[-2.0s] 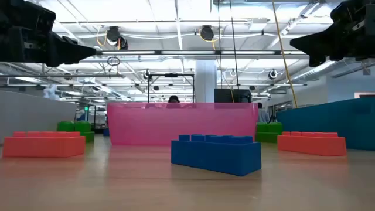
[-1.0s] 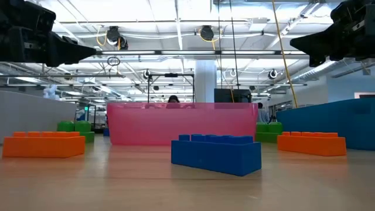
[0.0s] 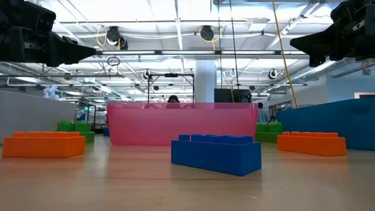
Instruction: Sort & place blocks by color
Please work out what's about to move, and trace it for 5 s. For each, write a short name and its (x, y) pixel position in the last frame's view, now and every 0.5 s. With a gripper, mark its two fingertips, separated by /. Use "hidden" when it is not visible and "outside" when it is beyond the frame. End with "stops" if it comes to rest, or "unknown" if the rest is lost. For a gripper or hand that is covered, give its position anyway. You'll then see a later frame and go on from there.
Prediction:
robot's right gripper: (291, 48)/(291, 48) (291, 48)/(291, 48) (291, 48)/(291, 48) (291, 48)/(291, 48) (291, 42)/(291, 42) (291, 35)/(291, 35) (289, 35)/(289, 35) (271, 39)/(274, 45) (242, 75)/(246, 76) (249, 103)/(249, 102) (257, 121)/(257, 120)

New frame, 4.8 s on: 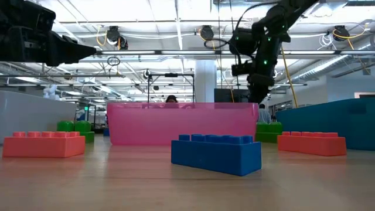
robot's right gripper: (255, 110)/(254, 109) (260, 128)/(259, 127) (259, 128)/(258, 127) (259, 128)/(258, 127) (257, 128)/(256, 126) (261, 135)/(259, 133) (259, 132)/(258, 130) (223, 73)/(222, 74) (217, 95)/(216, 97) (213, 94)/(212, 97) (220, 87)/(224, 88)

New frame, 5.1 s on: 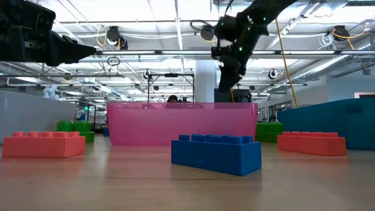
green building block: (76, 132) (76, 132) (76, 132) (76, 132) (76, 132) (76, 132) (76, 132) (76, 132) (76, 132) (122, 88) (165, 52)
robot's left gripper: (96, 51)/(94, 50) (96, 51)/(94, 51) (96, 50)/(94, 50) (96, 34)/(94, 32) (99, 30)/(98, 27) (117, 64)/(118, 55) (94, 112)/(88, 106) (79, 130)/(63, 129) (73, 142)/(64, 144) (103, 102)/(100, 103) (184, 45)/(187, 43)
robot's right gripper: (222, 92)/(227, 93) (225, 108)/(228, 108) (219, 105)/(223, 105) (213, 102)/(217, 102) (204, 95)/(208, 98) (203, 71)/(207, 76) (221, 47)/(226, 51) (233, 39)/(239, 43) (233, 39)/(239, 43) (233, 38)/(239, 43) (224, 23)/(223, 33)

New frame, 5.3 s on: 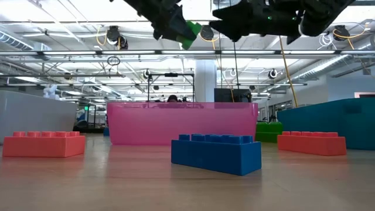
green building block: (187, 34) (197, 27) (203, 30) (215, 44) (258, 72) (290, 93) (299, 104) hidden hidden hidden hidden
robot's left gripper: (192, 43)/(195, 39) (202, 35)/(205, 30) (209, 33)/(212, 28) (188, 52)/(193, 50) (168, 61)/(173, 63) (166, 68)/(172, 68) (164, 70)/(169, 70) (158, 75)/(163, 75) (135, 86)/(141, 88) (121, 108)/(124, 109) (122, 112)/(114, 115)
robot's right gripper: (213, 13)/(210, 24) (204, 10)/(202, 22) (201, 15)/(199, 24) (208, 34)/(208, 36) (252, 65)/(254, 68) (283, 88)/(286, 90) (284, 88)/(289, 91) (239, 54)/(242, 56) (222, 55)/(225, 58) stops

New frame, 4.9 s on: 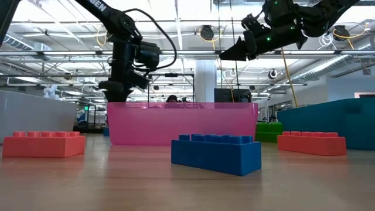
blue building block: (114, 132) (114, 132) (112, 132) (121, 121) (148, 94) (173, 82) hidden hidden hidden hidden hidden
robot's left gripper: (121, 112)/(115, 115) (122, 119)/(112, 121) (116, 133)/(106, 136) (106, 129)/(103, 130) (141, 97)/(140, 97) (175, 82)/(175, 81) (176, 91)/(178, 90) (168, 86)/(172, 89) (165, 96)/(168, 95) (164, 112)/(163, 112) (160, 124)/(160, 125)
robot's right gripper: (222, 56)/(224, 58) (222, 58)/(224, 60) (222, 58)/(224, 60) (222, 58)/(224, 60) (224, 61)/(226, 62) (226, 64)/(229, 66) stops

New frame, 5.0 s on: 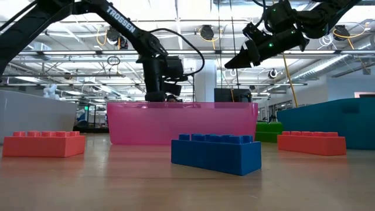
green building block: hidden hidden hidden (196, 64) (210, 49) (224, 33) (232, 53) (271, 74) hidden hidden hidden
robot's left gripper: (160, 124)/(160, 125) (160, 130)/(160, 130) (162, 109)/(163, 109) (192, 69)/(194, 67) (213, 48)/(216, 44) (221, 37)/(224, 33) (187, 53)/(192, 52) (170, 57)/(174, 58) (171, 69)/(177, 70) (176, 83)/(182, 84) (175, 82)/(180, 83)
robot's right gripper: (227, 66)/(229, 67) (227, 66)/(229, 68) (227, 66)/(229, 67) (223, 38)/(223, 42) (223, 28)/(224, 37) (223, 28)/(223, 34) (224, 46)/(225, 47) (259, 60)/(260, 63) (304, 86)/(307, 89) (310, 85)/(319, 93) (261, 68)/(267, 74)

